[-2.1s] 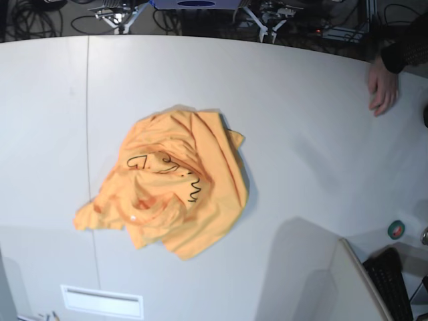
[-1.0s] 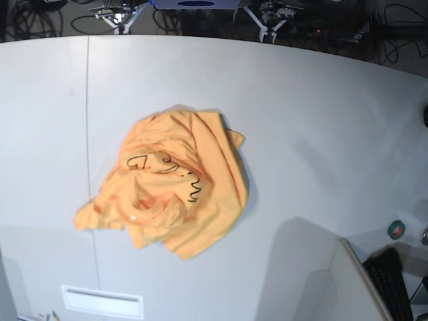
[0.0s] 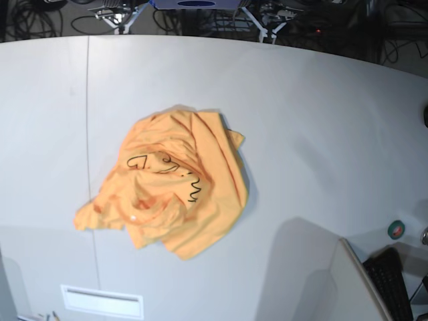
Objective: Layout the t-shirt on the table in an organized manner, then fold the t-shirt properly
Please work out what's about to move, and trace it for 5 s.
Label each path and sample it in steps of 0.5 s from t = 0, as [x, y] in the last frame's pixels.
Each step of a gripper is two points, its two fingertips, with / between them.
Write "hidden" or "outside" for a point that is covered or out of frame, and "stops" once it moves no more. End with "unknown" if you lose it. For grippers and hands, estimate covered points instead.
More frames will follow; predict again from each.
robot's left gripper: [260, 12]/[260, 12] [264, 10]/[263, 10] [263, 21]/[263, 21] [274, 20]/[253, 17] [267, 10]/[267, 10] [271, 6]/[271, 6] outside [325, 19]/[325, 19] [378, 114]/[378, 114] [390, 129]/[370, 136] [362, 131]/[342, 136]
robot's right gripper: [128, 9]/[127, 9] [128, 7]/[127, 7] outside/[116, 1] [127, 2]/[127, 2] [127, 2]/[127, 2] outside outside [99, 8]/[99, 8] [172, 168]/[159, 167] [182, 210]/[162, 203] [170, 215]/[151, 208]

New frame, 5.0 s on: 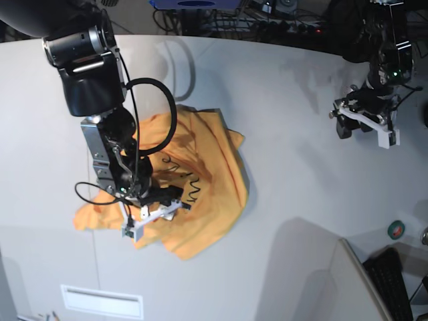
orange t-shirt: [173, 183] [172, 185] [169, 193] [167, 193] [160, 210] [154, 227] [151, 228] [171, 187] [198, 164] [205, 159] [205, 159]
robot's left gripper: [362, 131]/[342, 136] [340, 159]/[318, 159] [321, 195]/[299, 196] [250, 224]/[229, 226] [252, 203]/[251, 203] [272, 278]/[271, 278] outside [296, 152]/[295, 152] [346, 138]/[339, 140] [377, 133]/[349, 141] [359, 142]/[331, 151]
robot's right gripper: [170, 215]/[151, 208] [161, 236]/[160, 235] [135, 286]/[134, 286] [138, 254]/[137, 253] [112, 228]/[111, 228] [45, 271]/[44, 270] outside [76, 137]/[75, 136] [75, 114]/[64, 108] [45, 111]/[36, 101] [74, 189]/[62, 183]

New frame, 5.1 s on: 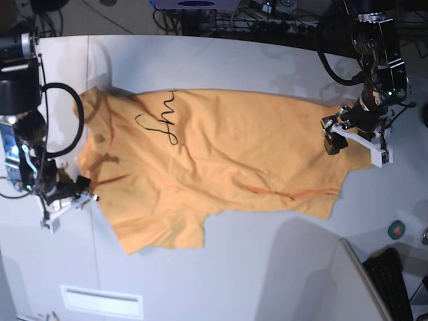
orange t-shirt: [205, 159] [205, 159] [205, 159] [205, 160] [205, 160] [205, 160] [205, 160] [205, 160] [204, 247] [148, 301] [213, 248]
robot's left gripper: [358, 142]/[331, 151] [363, 140]/[335, 148] [361, 145]/[333, 153] [350, 206]/[321, 211] [333, 172]/[319, 195] [305, 192]/[295, 218] [302, 203]/[293, 220] [298, 221]/[297, 222] outside outside [268, 180]/[267, 180]
robot's right gripper: [83, 200]/[71, 194] [89, 188]/[76, 183] [82, 198]/[81, 198] [87, 204]/[87, 203] [88, 202]/[88, 202] [88, 201]/[87, 201] [87, 199]/[87, 198] [84, 202]/[84, 202] [26, 319]/[25, 318] outside [23, 176]/[23, 176]

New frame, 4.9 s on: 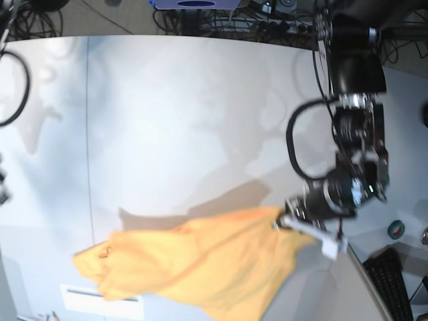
orange t-shirt: [204, 261] [238, 211] [247, 198] [247, 198] [247, 198] [244, 197] [241, 195] [230, 185] [211, 173] [203, 167] [203, 167]
robot's left gripper: [281, 230]/[280, 231] [298, 116]/[297, 116] [300, 104]/[299, 104] [300, 104]/[299, 105] [299, 106]/[299, 106] [299, 106]/[298, 106] [303, 107]/[302, 107] [308, 105]/[307, 105] [312, 95]/[303, 99] [342, 87]/[323, 100] [345, 99]/[328, 112]
robot's right gripper: outside [79, 176]/[79, 176] [133, 196]/[122, 192] [149, 202]/[128, 192] [163, 199]/[144, 190] [148, 190]/[148, 190] [140, 166]/[140, 165] [105, 126]/[104, 125] [81, 85]/[80, 85] [67, 86]/[67, 85] [65, 86]/[65, 86]

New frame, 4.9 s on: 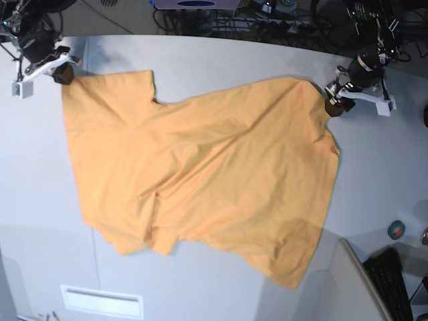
orange t-shirt: [203, 167] [203, 167] [204, 165] [215, 132] [212, 130] [212, 130] [211, 129] [209, 127] [207, 147] [203, 205] [173, 255]
robot's left gripper: [348, 100]/[331, 114] [334, 110]/[322, 120] [337, 105]/[337, 106] [352, 70]/[352, 71] [351, 71]/[351, 71] [353, 71]/[353, 71] [353, 71]/[352, 72] [353, 71]/[352, 72] [367, 103]/[366, 104] [353, 265]/[352, 265] outside
robot's right gripper: [65, 86]/[64, 86] [65, 86]/[64, 86] [65, 87]/[64, 87] [54, 64]/[53, 63] [60, 42]/[55, 38] [53, 91]/[40, 83] [81, 88]/[68, 81] [81, 79]/[81, 79] [55, 96]/[54, 96] [5, 222]/[5, 222] outside

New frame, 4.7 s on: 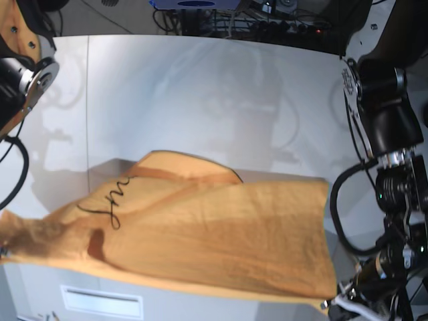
orange t-shirt: [201, 231] [159, 267] [116, 302] [132, 267] [163, 187] [167, 165] [167, 171] [168, 186] [168, 189] stops
robot's left gripper: [338, 312]/[337, 312] outside outside [295, 265]/[294, 265] [314, 124]/[313, 124] [318, 86]/[317, 86] [331, 123]/[330, 123] [322, 159]/[321, 159] [323, 174]/[322, 174] [317, 181]/[316, 182] [366, 187]/[331, 203]
robot's right gripper: outside outside outside [5, 204]/[4, 204] [17, 109]/[16, 108] [26, 64]/[26, 63] [15, 120]/[14, 120] [40, 162]/[40, 162] [39, 180]/[39, 180] [51, 180]/[51, 180] [17, 180]/[2, 171]

